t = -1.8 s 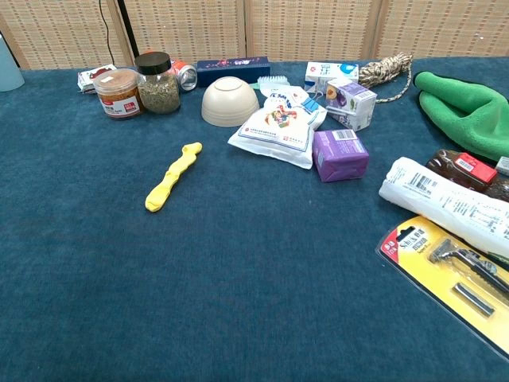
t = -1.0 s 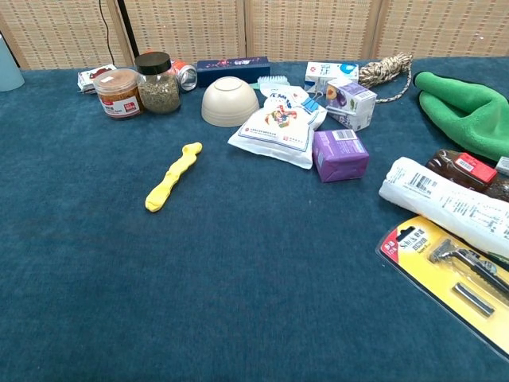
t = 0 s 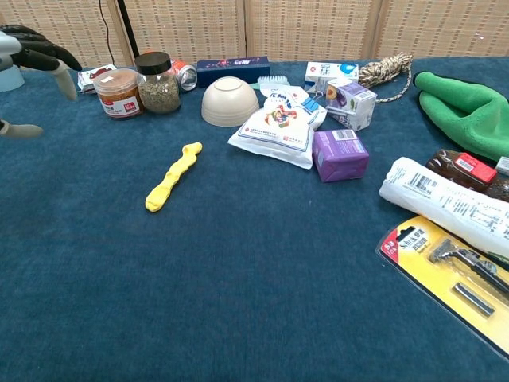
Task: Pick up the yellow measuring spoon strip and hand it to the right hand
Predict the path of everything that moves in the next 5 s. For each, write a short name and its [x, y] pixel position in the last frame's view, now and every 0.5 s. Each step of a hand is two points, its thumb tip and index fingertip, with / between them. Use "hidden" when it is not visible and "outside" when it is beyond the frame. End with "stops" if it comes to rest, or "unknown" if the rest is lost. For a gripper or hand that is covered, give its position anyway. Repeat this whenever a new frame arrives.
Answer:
yellow soft strip: [173, 175] [173, 175] [173, 175] [173, 175] [174, 175] [178, 175] [181, 173] [176, 164] [147, 129] [111, 88] [129, 55]
left robot hand: [41, 131]/[74, 98] [96, 147]/[127, 120] [138, 155]/[165, 131] [160, 159]/[186, 136] [180, 163]/[203, 141] [187, 161]/[204, 148] [192, 154]/[202, 150] [188, 142]/[196, 140] [159, 105]/[170, 103] [122, 58]/[135, 57] [142, 20]/[155, 21]

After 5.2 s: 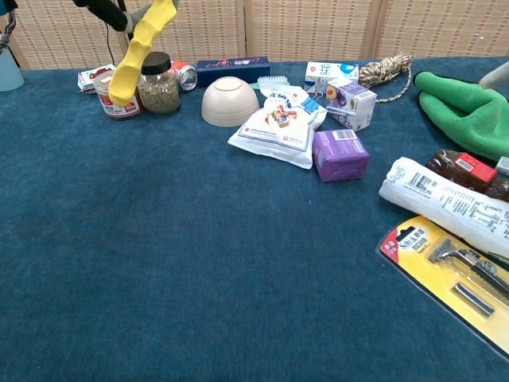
yellow soft strip: [142, 43] [180, 35] [215, 31] [247, 41] [273, 47] [289, 48] [300, 56] [303, 60] stops
left robot hand: [155, 6]/[169, 8] [190, 0]/[203, 0] [224, 0]/[236, 0] [258, 1]/[270, 2] [285, 6]/[296, 8] [300, 8]/[311, 9] [311, 20]/[322, 19] [314, 24]/[325, 22] [316, 24]/[327, 22] [316, 21]/[327, 19] [312, 18]/[323, 16]
right robot hand: [507, 137]/[480, 84] [458, 137]/[418, 93] [394, 123]/[359, 92] [346, 126]/[317, 104] [321, 119]/[298, 104] [300, 118]/[280, 104] [287, 115]/[278, 101] [283, 115]/[282, 101] [285, 112]/[287, 101] [287, 113]/[290, 103] [291, 116]/[294, 106]

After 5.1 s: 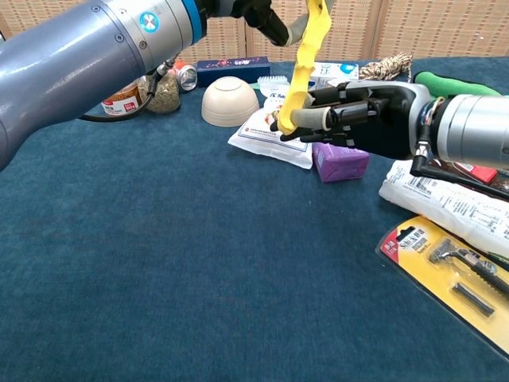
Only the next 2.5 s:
yellow soft strip: [305, 63] [304, 69] [302, 81] [318, 93] [328, 98] [338, 111]
left robot hand: [311, 17]/[322, 15] [301, 14]/[313, 6] [271, 0]/[290, 0] outside outside outside
right robot hand: [292, 117]/[295, 107] [301, 128]/[305, 116] [318, 140]/[317, 126] [346, 140]/[342, 126] [360, 130]/[355, 115] [366, 126]/[360, 111]

